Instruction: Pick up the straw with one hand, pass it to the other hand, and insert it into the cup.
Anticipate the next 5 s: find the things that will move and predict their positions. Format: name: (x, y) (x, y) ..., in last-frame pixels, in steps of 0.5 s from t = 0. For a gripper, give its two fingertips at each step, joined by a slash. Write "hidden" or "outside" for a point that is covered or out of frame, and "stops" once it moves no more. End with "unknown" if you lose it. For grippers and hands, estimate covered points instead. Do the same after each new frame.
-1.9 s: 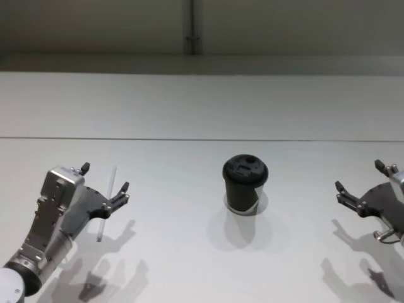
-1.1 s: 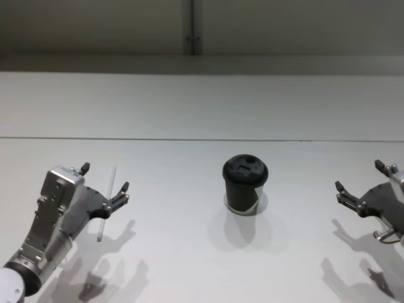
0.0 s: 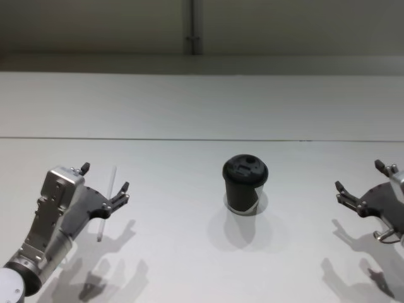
left gripper: (88, 164)/(128, 183) (89, 167)/(127, 185) (86, 173)/(123, 189) (92, 182)/(128, 196) (96, 189)/(132, 202) (93, 194)/(129, 205) (89, 200)/(125, 208) (88, 202)/(123, 209) (90, 202)/(121, 208) (97, 203)/(116, 207) (103, 205)/(110, 208)

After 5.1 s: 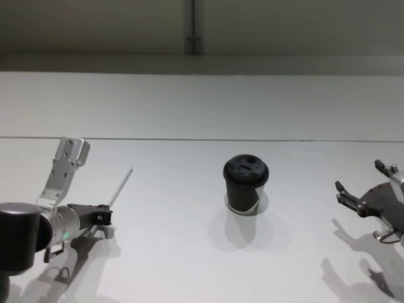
white translucent straw: (110, 203) (119, 196) (126, 155) (169, 163) (212, 172) (254, 180) (281, 201) (308, 222) stops
left gripper: (104, 206)/(109, 208) (111, 200)/(116, 202) (117, 166)/(121, 169) (155, 177)/(158, 181) (193, 188)/(196, 194) (231, 199)/(234, 206) (253, 219)/(255, 227) (275, 239)/(277, 247) stops
right gripper: (337, 182)/(377, 161) (337, 182)/(377, 161) (337, 182)/(377, 161) (337, 182)/(377, 161) (337, 182)/(377, 161) (337, 182)/(377, 161) (337, 182)/(377, 161) (337, 182)/(377, 161) (337, 182)/(377, 161) (324, 191)/(361, 166) (312, 203)/(343, 172)

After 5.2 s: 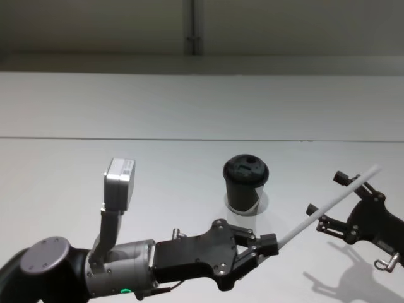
right gripper: (309, 208)/(336, 175) (298, 221)/(315, 182) (304, 236)/(312, 191) (313, 245)/(313, 198) (315, 235)/(311, 188) (316, 229)/(308, 182) (309, 233)/(298, 184) (304, 233)/(293, 188) (302, 226)/(294, 193) (301, 217)/(298, 201) (301, 213)/(301, 208)

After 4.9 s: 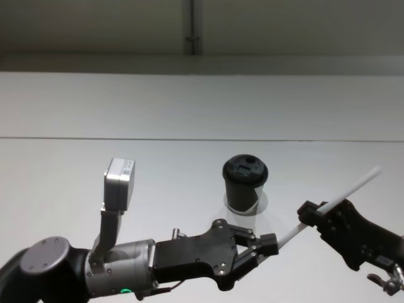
white translucent straw: (309, 223) (309, 223) (309, 222) (309, 222) (315, 223) (328, 208) (333, 179) (331, 148) (328, 133) (312, 116) (294, 111)
left gripper: (276, 240)/(278, 249) (276, 240)/(278, 249) (277, 233)/(282, 255) (276, 225)/(286, 264) (274, 221)/(287, 269) stops
right gripper: (301, 213)/(301, 208) (301, 214)/(301, 208) (301, 214)/(301, 208) (301, 214)/(301, 208) (307, 214)/(308, 208) (320, 200)/(322, 194) (324, 172)/(327, 167) (322, 143)/(325, 138) (319, 128)/(323, 122) (304, 112)/(307, 107) (285, 107)/(288, 101)

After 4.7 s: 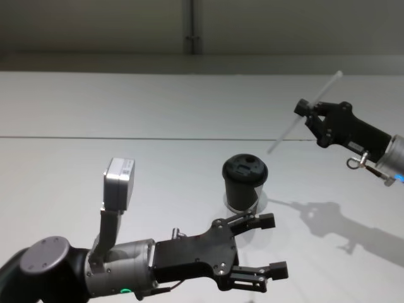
white translucent straw: (304, 113) (287, 109) (275, 114) (273, 116) (272, 118) (269, 123) (266, 128) (263, 135) (260, 143) (259, 151) (258, 154)
black lidded paper cup: (244, 184) (244, 184) (244, 184) (244, 184) (244, 184) (244, 184) (244, 184) (243, 187) (242, 190) stops
right gripper: (296, 109)/(299, 103) (278, 106)/(281, 100) (267, 110)/(269, 105) (266, 112)/(268, 107) (264, 114)/(266, 109) (262, 119)/(264, 113) (259, 124)/(261, 119) (255, 133)/(257, 128) (252, 141)/(253, 136) (252, 148)/(253, 143) (251, 151)/(252, 146)

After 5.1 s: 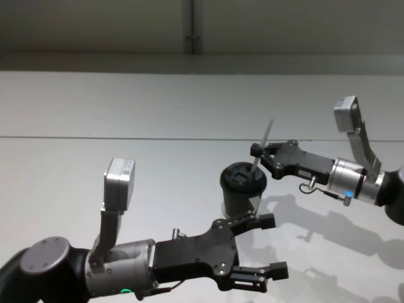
white translucent straw: (258, 155) (258, 161) stops
left gripper: (274, 221)/(287, 270) (274, 221)/(287, 270) (274, 221)/(287, 270) (274, 221)/(287, 270) (274, 221)/(287, 270) (274, 221)/(287, 270) (274, 221)/(287, 270) (257, 214)/(275, 255) (228, 203)/(252, 237) (198, 193)/(226, 222) (171, 185)/(203, 211)
right gripper: (251, 151)/(252, 146) (246, 154)/(253, 143) (252, 159)/(264, 143) (264, 166)/(282, 145) (283, 168)/(306, 145) (313, 168)/(344, 148) (320, 168)/(353, 150) (323, 173)/(357, 154) (328, 179)/(365, 159) (335, 182)/(374, 161) (337, 182)/(377, 161)

